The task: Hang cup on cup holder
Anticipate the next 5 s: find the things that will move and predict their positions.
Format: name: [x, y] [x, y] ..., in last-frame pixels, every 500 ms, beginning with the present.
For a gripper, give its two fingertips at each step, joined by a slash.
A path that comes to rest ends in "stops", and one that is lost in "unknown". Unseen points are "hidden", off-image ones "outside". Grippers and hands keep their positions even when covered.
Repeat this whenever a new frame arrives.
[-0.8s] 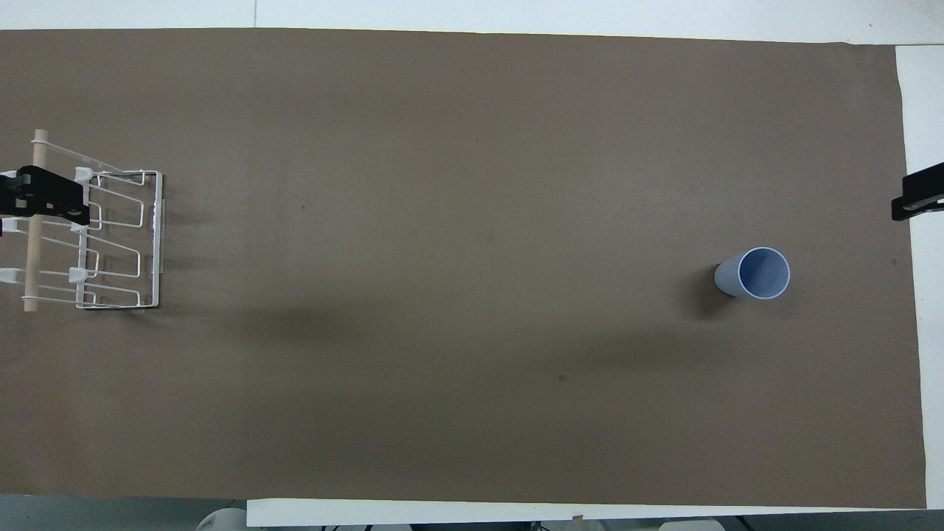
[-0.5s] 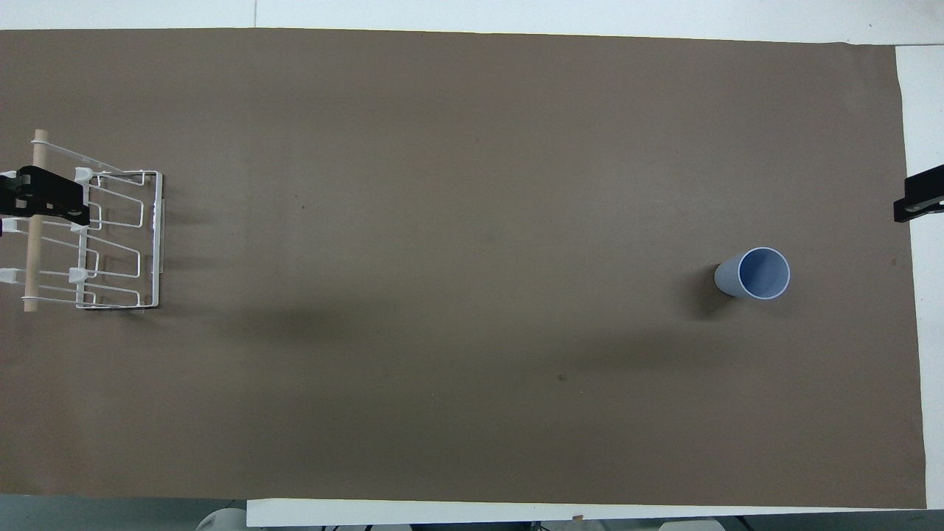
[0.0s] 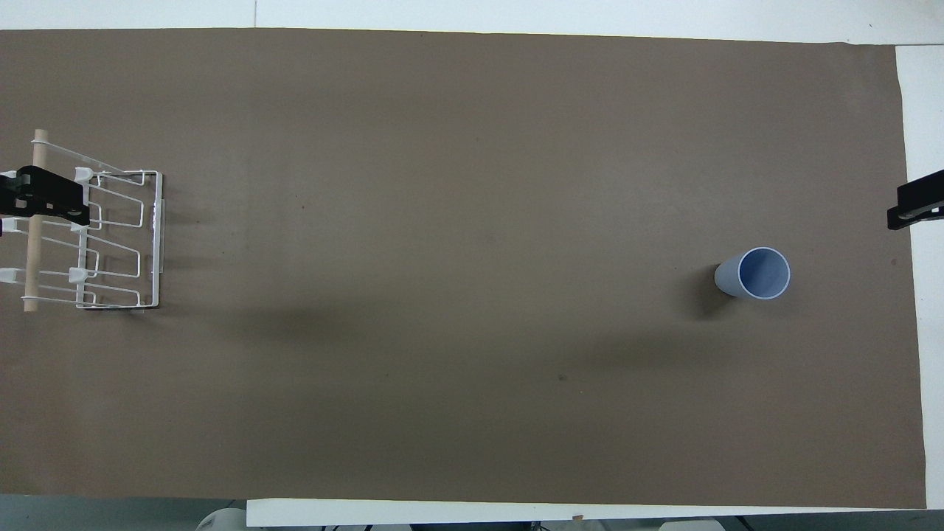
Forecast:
blue plastic cup: [754, 274] [754, 274] [754, 274] [754, 274] [754, 274] [749, 272] [605, 229] [403, 230] [373, 245] [358, 245] [263, 230]
robot's left gripper: [79, 216]/outside [79, 216]/outside [79, 216]/outside [79, 216]/outside [82, 215]/[1, 231] [105, 215]/[28, 241] [192, 199]/[140, 259] [322, 190]/[310, 272] [370, 208]/[364, 282] [366, 215]/[361, 277] [252, 195]/[244, 253]
robot's right gripper: outside/[894, 219] [890, 237]/[821, 236] [833, 264]/[773, 268] [809, 256]/[757, 264] [785, 263]/[754, 270] [766, 267]/[764, 268] [629, 234]/[627, 234] [426, 242]/[424, 241] [384, 261]/[382, 260] [378, 264]/[375, 262] [438, 224]/[410, 204]

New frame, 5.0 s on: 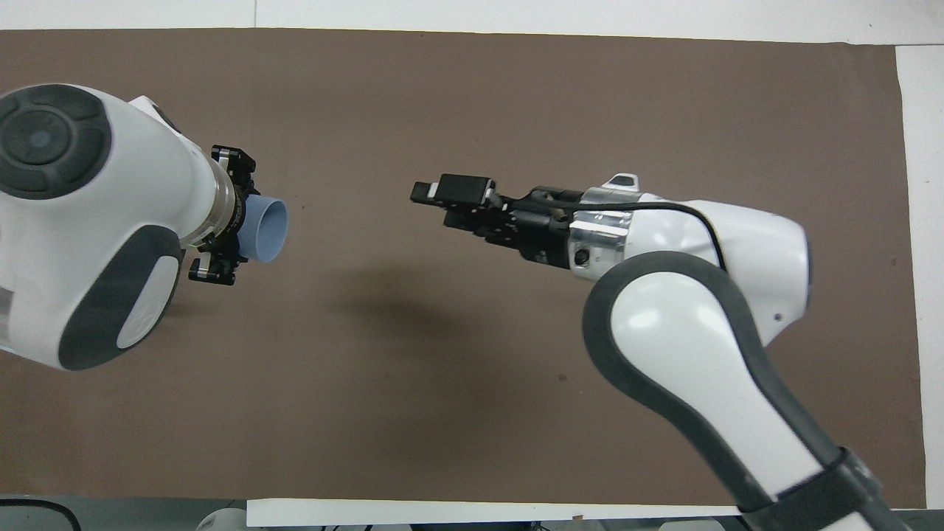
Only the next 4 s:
blue plastic cup: [255, 229] [102, 190] [62, 167] [48, 165] [99, 180] hidden hidden [114, 184] [114, 184]
robot's left gripper: [243, 197]/[233, 254] [130, 186]/[112, 237] [63, 147]/[51, 200] [46, 146]/[37, 198] [60, 130]/[49, 192] [89, 153]/[63, 213] [141, 191]/[97, 240] [174, 215]/[111, 252] [101, 230]/[20, 245]
robot's right gripper: [452, 217]/[423, 196] [731, 196]/[684, 180] [930, 235]/[853, 229] outside/[885, 230] outside/[895, 231] stops

